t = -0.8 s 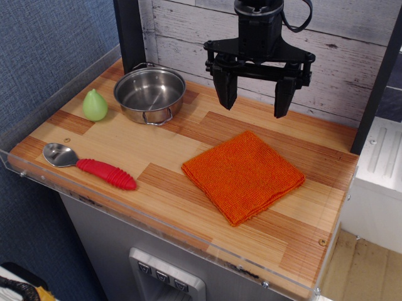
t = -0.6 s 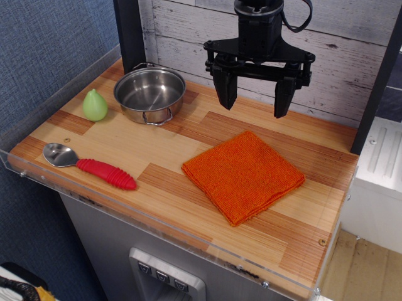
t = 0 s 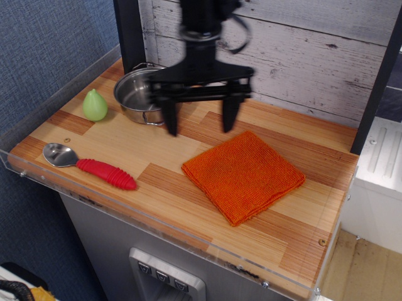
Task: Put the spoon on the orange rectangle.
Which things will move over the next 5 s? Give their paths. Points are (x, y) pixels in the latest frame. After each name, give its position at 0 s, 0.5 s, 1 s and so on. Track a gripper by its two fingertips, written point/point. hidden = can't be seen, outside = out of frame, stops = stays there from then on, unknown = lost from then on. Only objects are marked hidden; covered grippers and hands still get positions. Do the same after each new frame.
spoon with red handle: (89, 167) (89, 167) (89, 167) (89, 167) (89, 167) (90, 167) (85, 162) (90, 139) (130, 119) (178, 114) (217, 131)
black robot gripper: (173, 135)/(227, 132) (109, 150)/(156, 129) (99, 161)/(134, 135) (91, 172)/(116, 142) (92, 182)/(115, 152) (95, 184)/(109, 163) (92, 177)/(103, 159) (96, 156)/(109, 138) (132, 135)/(148, 119) (175, 130)/(194, 118) (211, 147)/(233, 136)

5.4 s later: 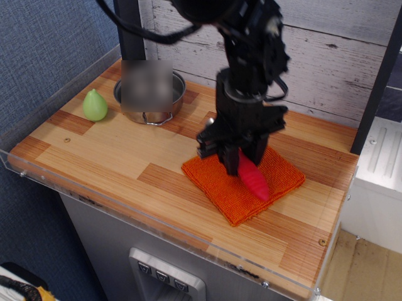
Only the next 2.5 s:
spoon with red handle: (239, 160) (243, 178) (243, 182) stops
black robot gripper: (232, 175)/(254, 165) (238, 194)/(261, 184) (229, 185)/(262, 173) (208, 154)/(254, 140) (174, 125)/(230, 127) (160, 98)/(210, 108)

